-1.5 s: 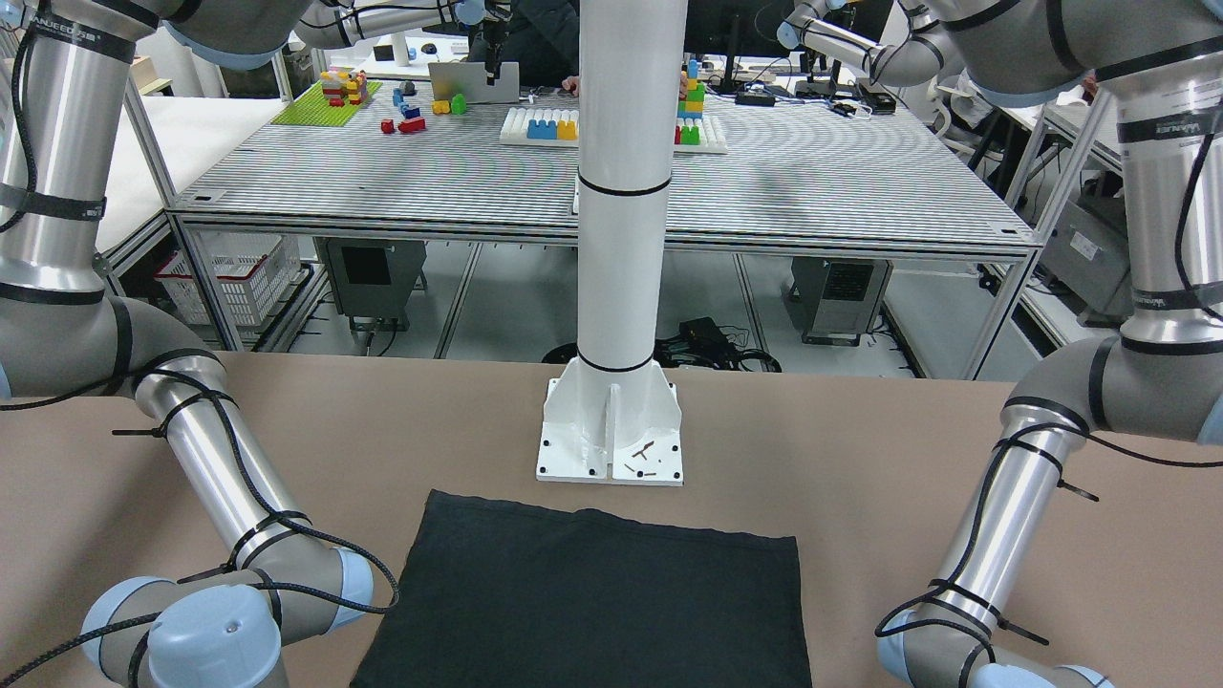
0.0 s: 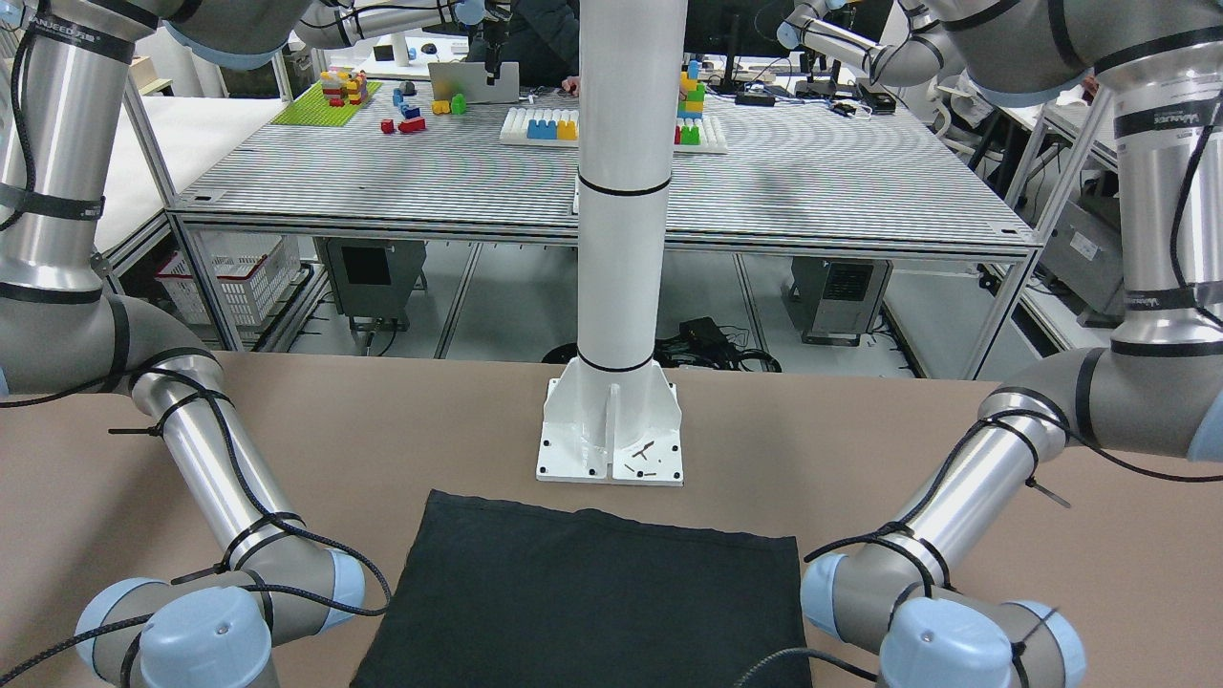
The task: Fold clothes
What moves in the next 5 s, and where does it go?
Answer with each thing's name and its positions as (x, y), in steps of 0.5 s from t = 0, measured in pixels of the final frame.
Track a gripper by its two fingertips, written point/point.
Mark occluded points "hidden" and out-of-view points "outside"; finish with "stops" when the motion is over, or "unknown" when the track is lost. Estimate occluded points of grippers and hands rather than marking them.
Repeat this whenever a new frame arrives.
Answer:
left gripper: outside outside outside outside outside (290, 653)/(367, 638) (325, 596)/(393, 582) (361, 539)/(418, 526) (384, 513)/(436, 500) (398, 506)/(450, 493) (413, 499)/(463, 485)
right gripper: outside outside outside outside outside outside outside (812, 654)/(881, 669) (815, 644)/(882, 661) (819, 629)/(883, 648) (823, 613)/(884, 636)

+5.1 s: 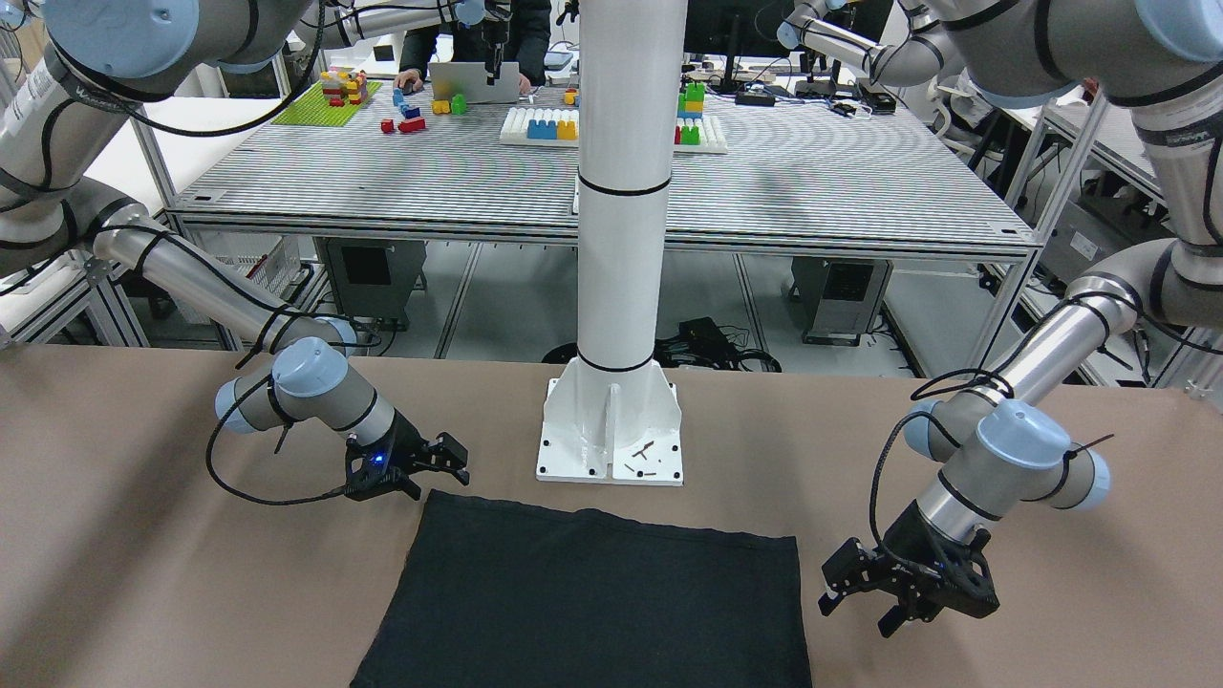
left gripper: (417, 497)/(466, 484) (417, 501)/(466, 488) (423, 502)/(464, 491) (436, 502)/(461, 494) (448, 501)/(458, 498) stops
right gripper: (824, 610)/(885, 633) (825, 612)/(886, 635) (825, 610)/(886, 633) (823, 603)/(884, 626) (822, 596)/(882, 619) (802, 575)/(858, 596) (773, 548)/(826, 566) (767, 541)/(818, 557) (766, 543)/(810, 555) (765, 546)/(801, 555) (765, 537)/(790, 543)

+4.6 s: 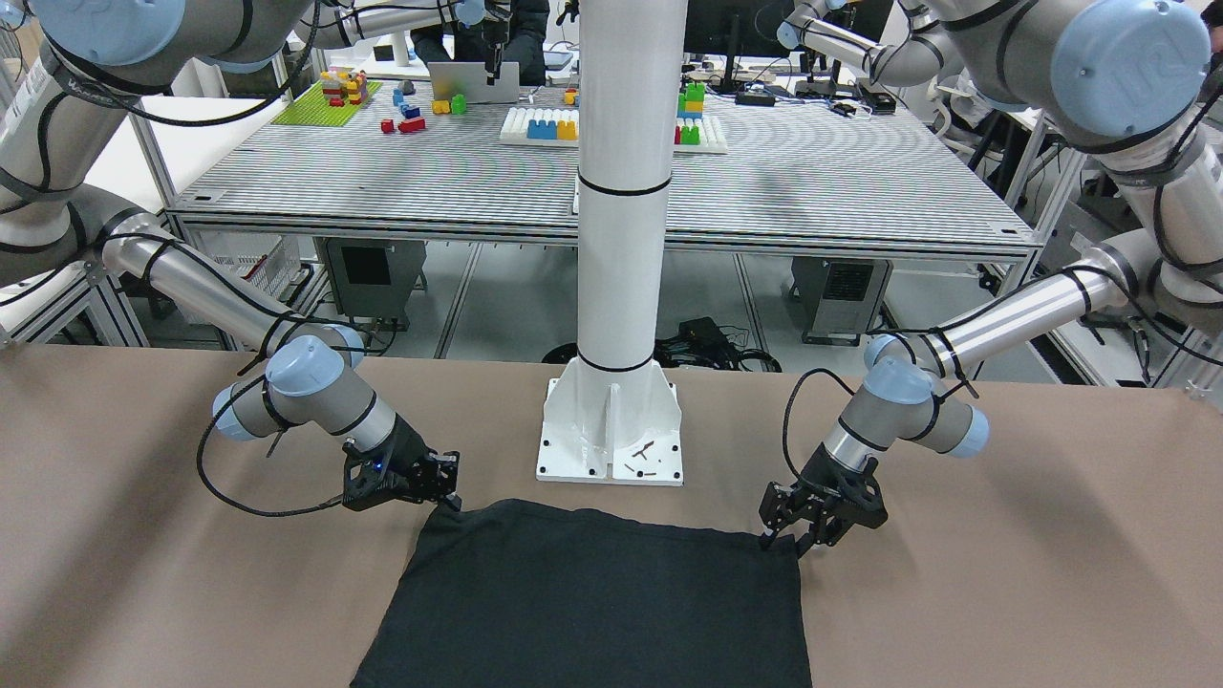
black T-shirt: (592, 608) (591, 605) (589, 602) (591, 574) (594, 541) (594, 544) (592, 574) (590, 607) (583, 635) (580, 652) (587, 657)
left gripper: (455, 508)/(461, 506) (450, 501)/(456, 499) (446, 494)/(452, 492) (433, 441)/(437, 438) (419, 380)/(421, 377) (418, 409)/(419, 404) (395, 481)/(398, 475) (363, 556)/(369, 549) (341, 621)/(348, 613) (331, 654)/(340, 646) outside
right gripper: (764, 547)/(799, 554) (765, 533)/(786, 539) (766, 520)/(774, 524) (767, 461)/(771, 465) (768, 395)/(770, 399) (765, 412)/(769, 418) (775, 469)/(779, 475) (788, 528)/(793, 534) (800, 619)/(808, 624) (806, 682)/(816, 686) outside

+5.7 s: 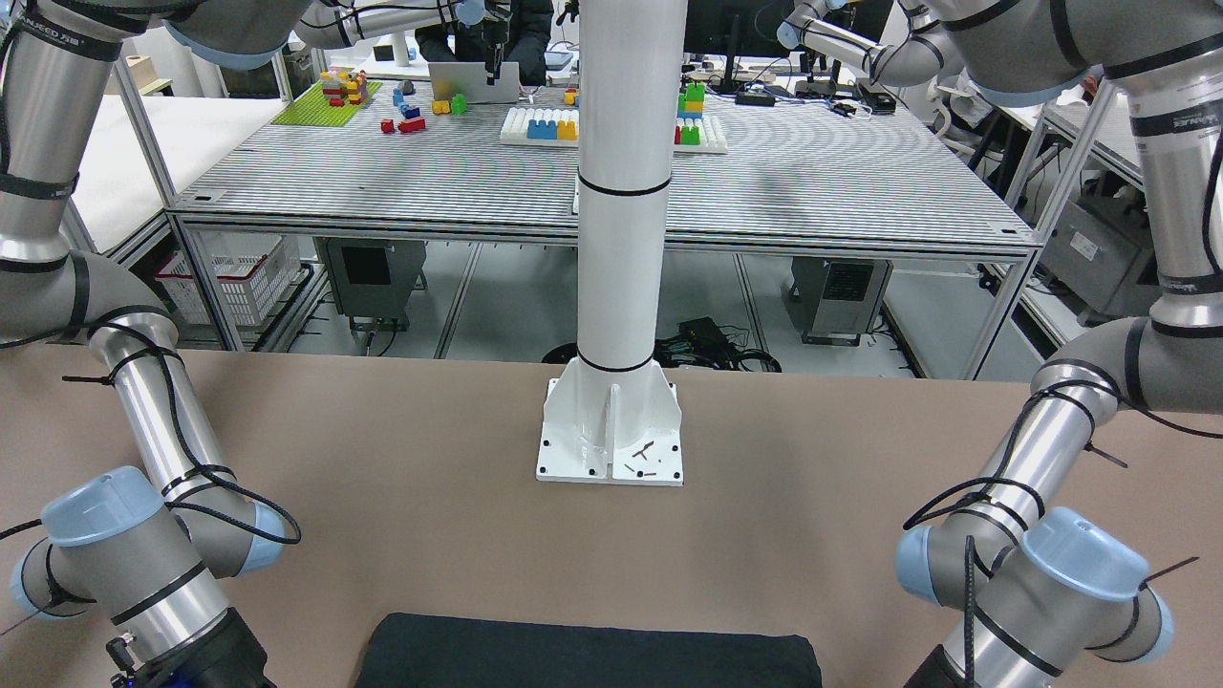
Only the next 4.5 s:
black T-shirt: (589, 659) (589, 659) (589, 659) (589, 659) (589, 659) (589, 659) (589, 659) (590, 659) (581, 648) (569, 633)
left gripper: outside outside outside outside outside outside (389, 647)/(417, 630) (405, 637)/(418, 626) (447, 583)/(454, 576) (495, 518)/(501, 512)

